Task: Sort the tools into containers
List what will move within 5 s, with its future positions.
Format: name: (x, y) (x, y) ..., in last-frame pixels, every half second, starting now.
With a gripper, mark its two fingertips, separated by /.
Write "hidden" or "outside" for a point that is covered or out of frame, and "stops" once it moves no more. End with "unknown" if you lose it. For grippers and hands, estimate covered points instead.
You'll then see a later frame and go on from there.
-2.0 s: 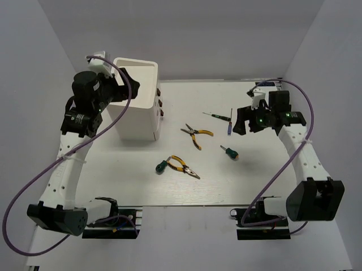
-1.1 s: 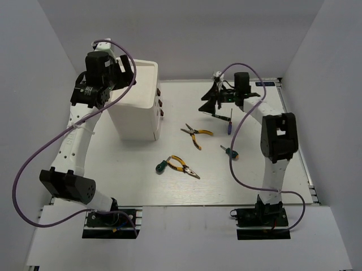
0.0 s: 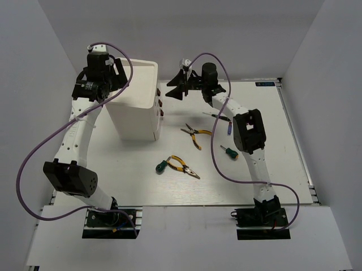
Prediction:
white drawer with brown handle: (139, 92) (139, 92) (139, 92) (139, 92) (139, 91) (139, 91) (139, 91) (139, 91) (139, 91) (139, 91) (149, 92)
robot's left gripper: (104, 85)/(122, 81) (104, 87)/(122, 83) (105, 89)/(123, 84) (106, 90)/(124, 86) (107, 90)/(125, 86) (108, 90)/(125, 86) (108, 90)/(126, 85) (109, 91)/(126, 87) (110, 93)/(127, 89) stops
robot's right gripper: (165, 94)/(166, 85) (159, 98)/(160, 89) (158, 97)/(158, 92) (157, 96)/(158, 93) (159, 96)/(159, 96) (161, 94)/(163, 87) (158, 88)/(160, 79) (156, 94)/(158, 85) (157, 93)/(157, 90) (158, 92)/(158, 92) (168, 91)/(168, 91)

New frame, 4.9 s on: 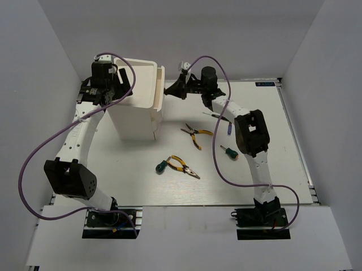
white drawer with brown handle: (145, 91) (159, 93) (163, 93) stops
blue-handled screwdriver: (230, 123) (230, 123) (230, 123) (230, 123) (230, 123) (230, 123) (232, 115) (200, 84) (168, 69) (165, 81) (170, 87)
thin black-green screwdriver: (218, 116) (218, 116) (218, 116) (218, 116) (218, 116) (217, 116) (195, 118) (186, 119) stops
robot's left gripper: (111, 94)/(128, 90) (111, 94)/(128, 90) (114, 90)/(131, 87) (134, 81)/(136, 81) (154, 95)/(165, 98) (166, 104)/(169, 104) (170, 108)/(175, 110) (168, 106)/(171, 107) (153, 112)/(160, 113) (156, 115)/(161, 115) (155, 113)/(163, 114)
robot's right gripper: (165, 91)/(165, 91) (180, 92)/(180, 92) (190, 97)/(193, 87) (214, 86)/(216, 85) (226, 131)/(236, 129) (226, 132)/(233, 131) (234, 130)/(235, 130) (200, 77)/(201, 76) (165, 82)/(167, 81) (175, 81)/(175, 81) (203, 116)/(209, 112)

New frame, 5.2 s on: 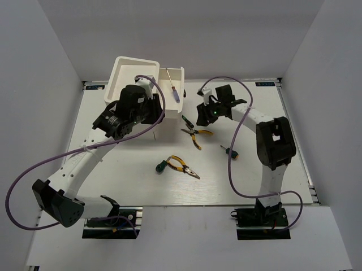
thin black-green screwdriver: (186, 119) (186, 119) (186, 119) (186, 119) (188, 116) (214, 94) (191, 76) (172, 89) (161, 95) (162, 97) (170, 97)
robot's left gripper: (156, 114)/(164, 114) (155, 115)/(163, 116) (157, 115)/(164, 116) (157, 115)/(165, 115) (156, 115)/(164, 115) (154, 115)/(162, 115) (155, 123)/(160, 123) (147, 121)/(157, 120) (145, 121)/(145, 121) (104, 119)/(119, 111) (96, 56)/(114, 49)
robot's right gripper: (197, 124)/(202, 120) (190, 121)/(195, 118) (186, 119)/(191, 116) (188, 122)/(193, 120) (192, 121)/(194, 120) (219, 103)/(221, 102) (184, 76)/(186, 76) (169, 91)/(172, 90) (175, 85)/(175, 85) (195, 93)/(195, 93) (193, 99)/(193, 99)

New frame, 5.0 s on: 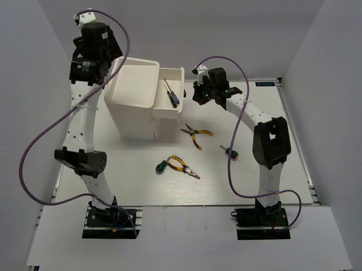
white drawer with brown handle: (164, 93) (164, 93) (164, 93) (163, 92) (161, 91) (160, 90) (159, 89) (159, 89) (159, 89) (159, 89) (152, 89)
blue-handled screwdriver: (173, 93) (173, 93) (173, 93) (172, 92) (169, 91) (168, 90) (167, 89) (167, 89) (167, 89) (167, 89) (160, 90)
thin black-green screwdriver: (170, 97) (170, 97) (170, 97) (170, 97) (168, 96) (166, 95) (166, 94) (166, 94) (166, 94) (166, 94) (157, 95)
robot's left gripper: (94, 56)/(111, 48) (89, 78)/(92, 76) (102, 94)/(105, 92) (106, 93)/(109, 91) (109, 96)/(111, 95) (108, 99)/(111, 96) (104, 91)/(109, 87) (105, 92)/(110, 88) (106, 93)/(111, 89) (107, 92)/(111, 88) (109, 92)/(113, 88)
robot's right gripper: (194, 99)/(194, 99) (193, 100)/(193, 100) (186, 99)/(186, 99) (183, 99)/(183, 99) (180, 97)/(180, 97) (179, 94)/(179, 94) (179, 93)/(179, 93) (184, 98)/(184, 98) (180, 86)/(180, 86) (178, 88)/(178, 88) (170, 85)/(170, 85)

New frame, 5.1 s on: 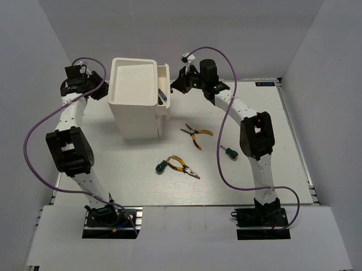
robot's left gripper: (110, 92)/(114, 88) (112, 92)/(116, 88) (114, 92)/(118, 88) (108, 98)/(117, 90) (103, 111)/(113, 102) (101, 116)/(112, 107) (92, 125)/(105, 113) (89, 130)/(101, 117) stops
robot's right gripper: (170, 86)/(170, 86) (166, 88)/(166, 88) (162, 89)/(162, 89) (164, 93)/(166, 91) (172, 111)/(176, 103) (167, 112)/(171, 103) (166, 109)/(169, 99) (166, 108)/(167, 99) (165, 106)/(166, 98) (166, 104)/(166, 103) (167, 104)/(167, 104)

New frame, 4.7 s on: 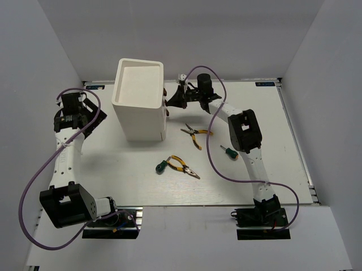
white drawer with brown handle: (148, 103) (150, 103) (163, 103) (167, 103) stops
yellow-handled pliers: (196, 135) (196, 135) (196, 135) (196, 135) (196, 135) (196, 135) (199, 131) (207, 116) (195, 98) (179, 93) (175, 95)
robot's left gripper: (91, 131)/(103, 118) (89, 127)/(101, 114) (91, 128)/(103, 115) (92, 127)/(104, 114) (97, 130)/(109, 119) (97, 130)/(109, 119) (103, 131)/(111, 125) (109, 129)/(113, 126) stops
robot's right gripper: (166, 104)/(166, 104) (170, 102)/(170, 102) (183, 102)/(183, 102) (189, 106)/(191, 102) (204, 125)/(205, 117) (202, 133)/(202, 125) (203, 134)/(203, 134) (223, 119)/(223, 119) (198, 89)/(199, 88) (183, 93)/(184, 92) (181, 95)/(182, 94)

